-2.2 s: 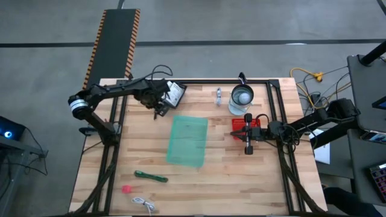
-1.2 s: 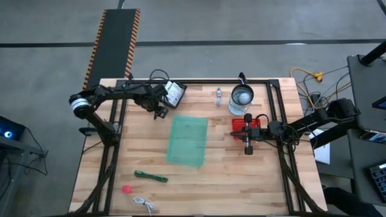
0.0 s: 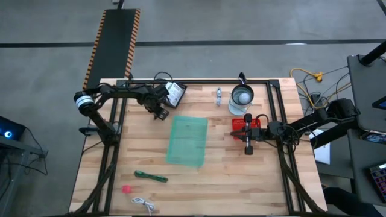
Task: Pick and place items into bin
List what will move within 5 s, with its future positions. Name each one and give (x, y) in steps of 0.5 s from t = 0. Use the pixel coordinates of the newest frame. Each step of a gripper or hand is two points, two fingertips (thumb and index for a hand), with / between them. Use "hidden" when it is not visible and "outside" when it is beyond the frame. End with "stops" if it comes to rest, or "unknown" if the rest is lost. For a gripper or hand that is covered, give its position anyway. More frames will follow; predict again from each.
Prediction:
black bundled cable: (157, 111) (150, 113) (145, 116) (142, 115) (148, 113) (157, 115) (165, 117) (171, 118) (176, 121) (183, 125) (185, 126)
human hand: outside outside outside (83, 57)/(90, 58) (59, 134)/(66, 136) outside outside outside outside outside outside
robot's left gripper: (154, 112)/(157, 114) (147, 116)/(147, 116) (141, 118)/(141, 118) (140, 116)/(140, 117) (147, 116)/(147, 116) (156, 117)/(156, 117) (166, 119)/(166, 119) (172, 119)/(172, 120) (176, 123)/(176, 123) (184, 127)/(183, 127) (185, 128)/(185, 129)

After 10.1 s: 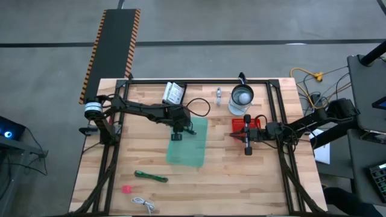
robot's left gripper: (184, 123)/(184, 127) (185, 122)/(184, 128) (188, 120)/(188, 126) (194, 117)/(195, 123) (202, 113)/(204, 119) (200, 111)/(203, 117) (203, 102)/(206, 108) (197, 103)/(199, 109) (181, 119)/(181, 120) (169, 151)/(167, 156) (154, 165)/(151, 173)

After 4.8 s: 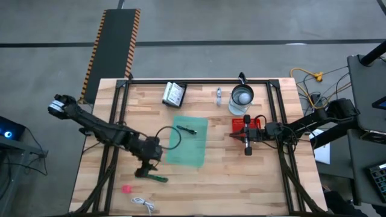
green bundled cable: (151, 177) (151, 177) (151, 177) (151, 177) (151, 177) (151, 176) (151, 176) (151, 176) (153, 178) (155, 180) (160, 183)
robot's left gripper: (160, 162)/(157, 169) (151, 167)/(148, 175) (148, 171)/(147, 178) (148, 170)/(147, 178) (147, 170)/(146, 178) (147, 170)/(146, 177) (147, 172)/(147, 174) (147, 174)/(146, 174) (148, 175)/(148, 176) (150, 177)/(150, 178) (159, 182)/(159, 182)

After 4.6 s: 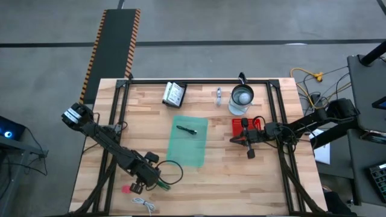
green bundled cable: (155, 180) (161, 184) (167, 186) (172, 186) (176, 185) (179, 181) (182, 178) (184, 174) (185, 168) (186, 159) (188, 149)
robot's left gripper: (151, 178)/(151, 179) (160, 182)/(160, 183) (166, 187)/(165, 187) (173, 185)/(172, 186) (177, 183)/(177, 183) (181, 176)/(181, 177) (183, 173)/(183, 173) (185, 168)/(185, 169) (185, 162)/(185, 163) (186, 157)/(186, 158) (188, 146)/(188, 147)

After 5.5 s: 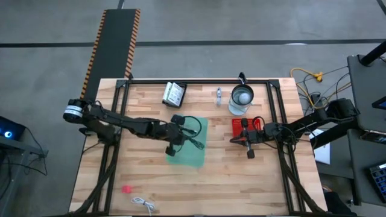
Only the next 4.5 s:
green bundled cable: (190, 139) (186, 130) (186, 127) (187, 126) stops
robot's left gripper: (188, 136)/(188, 137) (185, 129)/(185, 129) (185, 124)/(185, 125) (187, 124)/(186, 124) (186, 122)/(186, 122) (187, 120)/(187, 123) (188, 119)/(188, 125) (190, 120)/(189, 126) (192, 131)/(191, 137) (195, 145)/(193, 151)

